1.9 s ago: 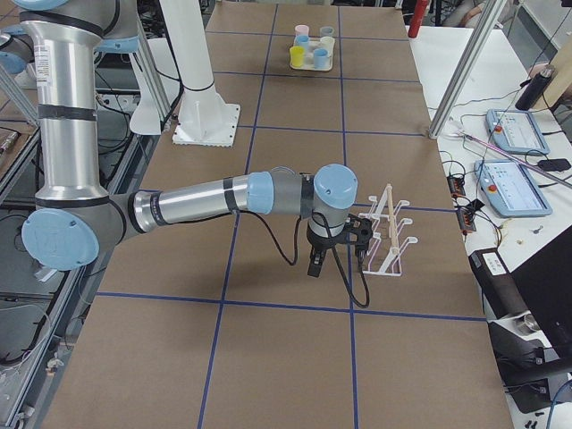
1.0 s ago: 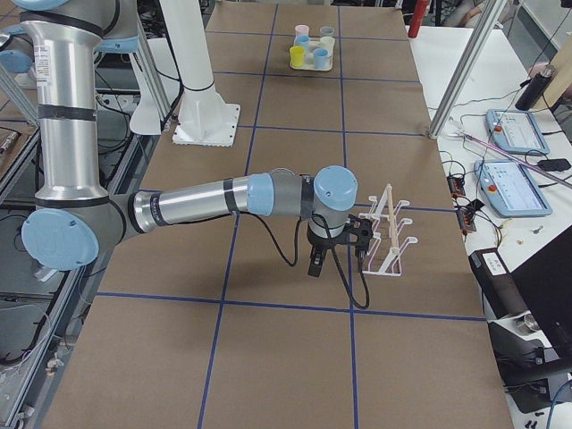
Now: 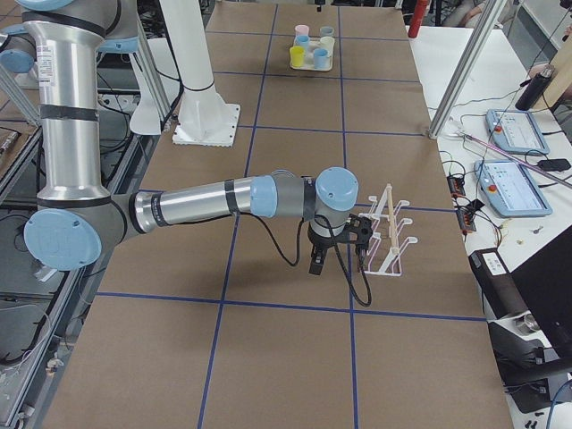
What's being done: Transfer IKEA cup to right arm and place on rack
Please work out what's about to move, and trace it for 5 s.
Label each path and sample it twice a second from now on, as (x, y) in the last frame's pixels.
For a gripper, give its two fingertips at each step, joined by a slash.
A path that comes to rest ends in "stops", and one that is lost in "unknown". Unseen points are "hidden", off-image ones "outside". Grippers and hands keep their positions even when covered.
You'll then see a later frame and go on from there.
pink cup: (302, 32) (302, 32) (302, 32) (302, 32) (302, 32) (309, 24) (319, 13) (330, 7) (338, 13) (338, 26) (341, 31)
robot's left gripper: (323, 3)/(319, 10) (314, 12)/(311, 19) (308, 19)/(305, 25) (304, 22)/(300, 29) (302, 28)/(302, 28) (305, 21)/(305, 21) (315, 1)/(315, 1) outside (338, 8)/(338, 8) (335, 25)/(335, 25) (336, 35)/(336, 34)
robot's right gripper: (320, 239)/(315, 268) (320, 237)/(314, 267) (319, 236)/(314, 265) (316, 235)/(311, 264) (315, 236)/(310, 265) (317, 231)/(313, 261) (319, 216)/(317, 246) (325, 189)/(322, 217) (336, 151)/(331, 175) (336, 107)/(324, 127) (342, 81)/(323, 96)

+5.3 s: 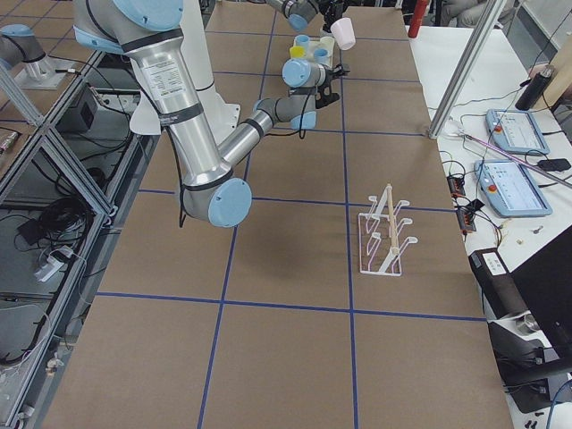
pink cup: (343, 34) (340, 38) (336, 42) (334, 44) (331, 46) (331, 46) (332, 47) (336, 75) (341, 103) (349, 134) (359, 165)
robot's left gripper: (339, 36)/(339, 36) (337, 42)/(337, 41) (333, 46)/(333, 46) (330, 49)/(330, 49) (328, 52)/(328, 51) (327, 52)/(328, 52) (328, 53)/(328, 53) (323, 57)/(332, 43) (325, 55)/(334, 40) stops
robot's right gripper: (345, 73)/(324, 83) (347, 58)/(326, 67) (347, 57)/(326, 65) (347, 57)/(326, 66) (347, 57)/(326, 65) (346, 56)/(326, 64) (344, 57)/(329, 63) (344, 57)/(329, 65) (350, 95)/(338, 108) (363, 139)/(358, 157) (372, 161)/(372, 179)

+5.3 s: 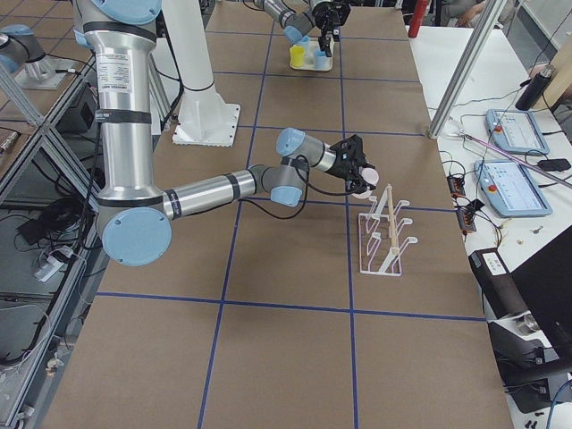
pink cup: (365, 182) (367, 189) (369, 196) (369, 200) (369, 204) (368, 208) stops
robot's left gripper: (330, 54)/(337, 40) (330, 55)/(337, 40) (330, 55)/(337, 40) (330, 55)/(337, 40) (330, 54)/(337, 40) (333, 52)/(339, 38) (340, 49)/(341, 42) (352, 25)/(347, 29) (351, 13)/(345, 22) (338, 12)/(334, 19) (332, 15)/(329, 21)
robot's right gripper: (373, 170)/(374, 187) (375, 177)/(376, 194) (377, 182)/(378, 198) (378, 183)/(379, 200) (379, 188)/(380, 204) (375, 180)/(377, 203) (353, 173)/(356, 197) (334, 178)/(336, 204) (326, 188)/(327, 214) (324, 195)/(324, 221) (324, 197)/(324, 224)

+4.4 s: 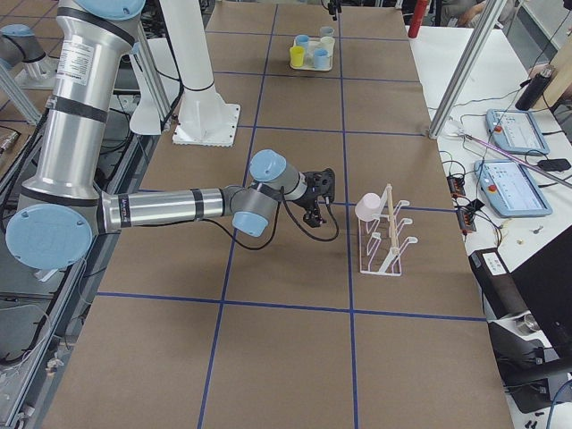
grey cup: (326, 34) (326, 34) (326, 34) (326, 34) (326, 33) (330, 25) (338, 16) (337, 27) (332, 35) (327, 41) (324, 45)
robot's left gripper: (340, 12)/(335, 19) (333, 14)/(330, 21) (328, 22)/(325, 27) (326, 25)/(324, 29) (324, 28)/(324, 28) (331, 18)/(331, 19) (340, 1)/(340, 1) (336, 15)/(336, 15) (329, 34)/(329, 34) (320, 44)/(320, 43) (320, 51)/(320, 51)
robot's right gripper: (324, 194)/(324, 221) (324, 197)/(324, 223) (324, 198)/(323, 224) (324, 199)/(323, 225) (324, 197)/(323, 223) (326, 185)/(325, 211) (330, 171)/(328, 197) (337, 145)/(332, 171) (338, 103)/(328, 128) (338, 69)/(322, 90) (342, 56)/(323, 72)

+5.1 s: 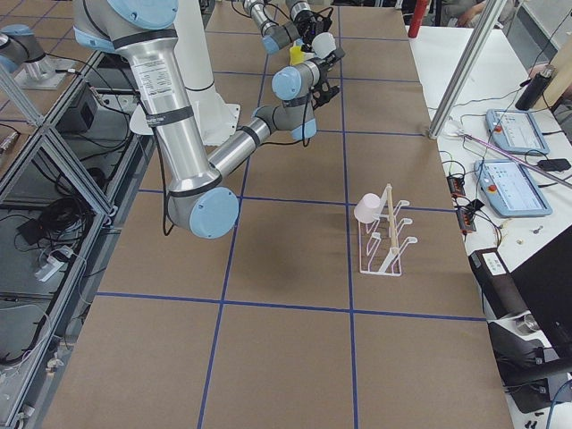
grey cup: (324, 46) (325, 49) (326, 51) (327, 57) (332, 78) (349, 136) (372, 183) (380, 202) (381, 213) (378, 213) (375, 213)
robot's left gripper: (320, 52)/(320, 51) (320, 54)/(320, 54) (321, 57)/(321, 57) (320, 60)/(323, 55) (317, 64)/(328, 45) (323, 72)/(331, 55) (325, 75)/(332, 59) (324, 76)/(332, 61) stops
robot's right gripper: (341, 55)/(323, 71) (340, 55)/(322, 71) (339, 55)/(321, 70) (337, 56)/(324, 68) (342, 76)/(330, 90) (356, 128)/(350, 148) (382, 176)/(380, 198) (392, 198)/(392, 219) (386, 200)/(387, 220) (381, 200)/(382, 219) (379, 201)/(380, 220)

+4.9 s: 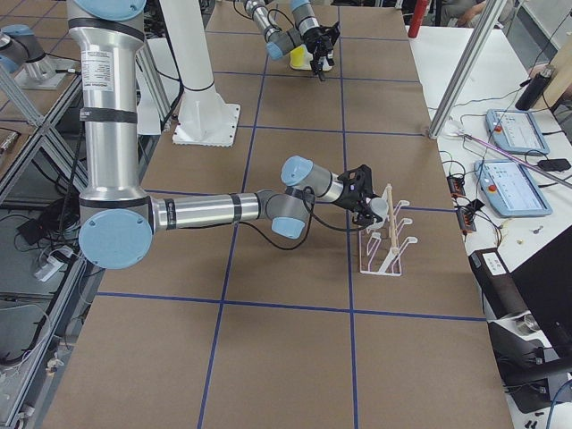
robot's left gripper: (324, 78)/(332, 64) (324, 78)/(332, 63) (324, 77)/(332, 62) (325, 76)/(333, 62) (328, 75)/(335, 60) (329, 74)/(336, 60) (329, 70)/(334, 60) stops
robot's right gripper: (379, 201)/(381, 219) (378, 203)/(379, 221) (376, 205)/(377, 224) (372, 204)/(373, 229) (371, 202)/(373, 227) (370, 201)/(372, 226) (365, 202)/(367, 228) (361, 204)/(364, 230) (358, 209)/(360, 235) stops

